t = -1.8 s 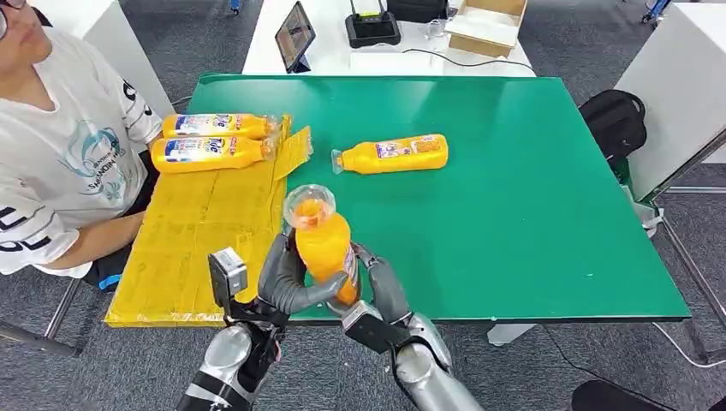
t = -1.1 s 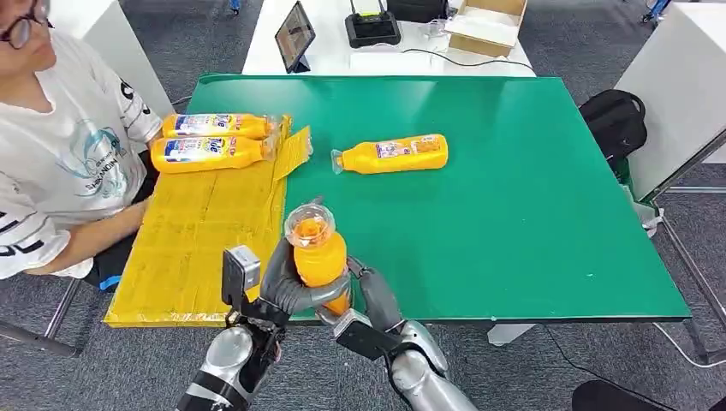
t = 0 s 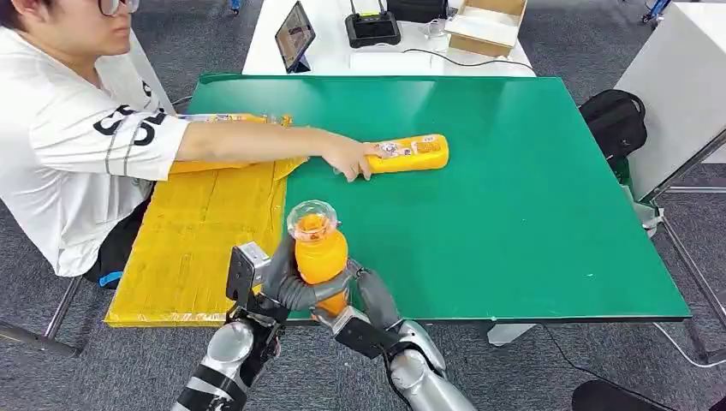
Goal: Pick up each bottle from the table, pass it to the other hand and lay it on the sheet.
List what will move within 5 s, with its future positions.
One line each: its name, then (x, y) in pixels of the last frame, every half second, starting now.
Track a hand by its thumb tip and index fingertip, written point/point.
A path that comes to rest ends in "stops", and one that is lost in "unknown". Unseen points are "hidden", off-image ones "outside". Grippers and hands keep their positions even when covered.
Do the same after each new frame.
orange detergent bottle: (321, 257) (301, 241) (235, 230) (170, 219) (187, 236) (200, 245) (203, 242) (203, 242) (203, 242) (205, 241) (205, 225)
orange detergent bottle: (392, 154) (429, 229) (423, 245) (416, 261) stops
left robot hand: (353, 269)/(316, 232) (330, 244)/(290, 216) (273, 236)/(239, 196) (216, 227)/(188, 177) (235, 246)/(217, 204) (250, 251)/(239, 215) (263, 240)/(251, 202) (220, 206)/(191, 193) (192, 193)/(133, 183) (213, 211)/(141, 180) (236, 227)/(165, 185)
right robot hand: (314, 310)/(345, 261) (307, 307)/(327, 226) (341, 288)/(352, 201) (375, 270)/(378, 176) (378, 267)/(380, 172) (378, 262)/(378, 170) (374, 259)/(374, 171) (346, 265)/(362, 181) (332, 269)/(360, 187) (364, 271)/(386, 202) (404, 274)/(417, 218)
seated person's right hand: (382, 150)/(370, 176) (386, 219)/(399, 235) (228, 120)/(233, 122) (70, 20)/(67, 9) (116, 100)/(120, 103) (143, 148)/(152, 159) outside outside outside outside (161, 209)/(171, 221)
second person's right hand: outside (720, 376)/(699, 381) (687, 377)/(665, 374) (655, 378)/(631, 366) (648, 368)/(623, 356) (659, 364)/(626, 352) (681, 359)/(640, 345) outside outside outside outside

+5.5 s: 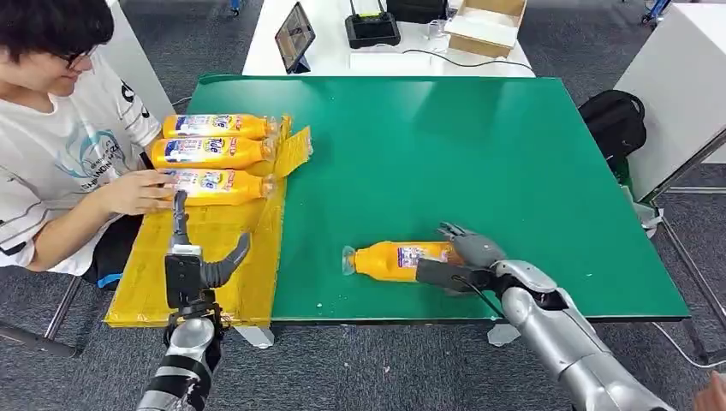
orange detergent bottle: (416, 261) (397, 255) (379, 238) (401, 195) (407, 202) (380, 227) (350, 248) (320, 269) (314, 274) (313, 266) (286, 251)
left robot hand: (246, 234)/(181, 192) (255, 237)/(193, 194) (264, 241)/(207, 198) (275, 242)/(225, 202) (302, 250)/(266, 194) (323, 264)/(296, 194) (333, 277)/(309, 204) (343, 290)/(322, 214) (344, 290)/(326, 237) (344, 282)/(318, 236) (320, 268)/(296, 224)
right robot hand: (429, 277)/(442, 224) (419, 276)/(429, 231) (408, 272)/(417, 227) (412, 248)/(442, 196) (408, 255)/(447, 203) (385, 278)/(418, 225) (360, 297)/(382, 242) (334, 315)/(346, 260) (328, 319)/(339, 265) (319, 323)/(335, 248) (341, 310)/(358, 219)
seated person's right hand: (170, 176)/(179, 184) (155, 185)/(165, 194) (143, 193)/(153, 202) outside outside outside outside outside outside outside outside

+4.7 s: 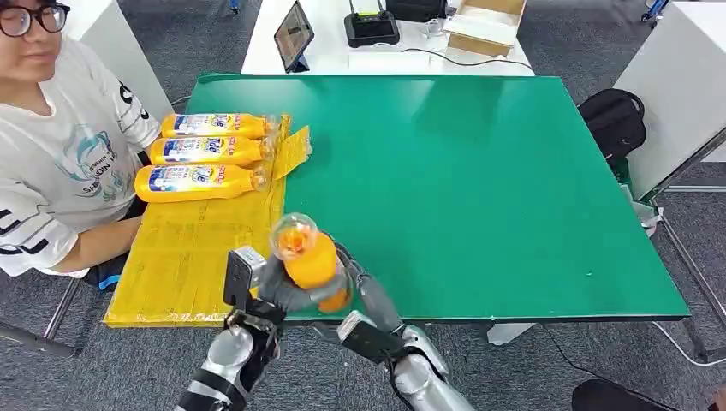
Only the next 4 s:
orange detergent bottle: (312, 262) (269, 244) (226, 225) (213, 233) stops
left robot hand: (344, 278)/(314, 233) (304, 262)/(283, 218) (264, 245)/(252, 203) (256, 251)/(239, 212) (258, 242)/(240, 209) (263, 233)/(243, 195) (254, 234)/(220, 197) (242, 237)/(191, 203) (229, 240)/(161, 210)
right robot hand: (314, 325)/(334, 240) (359, 301)/(374, 206) (403, 277)/(414, 172) (408, 274)/(415, 170) (401, 277)/(404, 174) (393, 280)/(393, 181) (384, 288)/(400, 199) (376, 298)/(411, 220) (367, 308)/(422, 240)
second person's right hand: outside outside (636, 364)/(611, 354) (626, 362)/(600, 355) (650, 367)/(614, 354) (667, 355)/(629, 342) outside outside outside

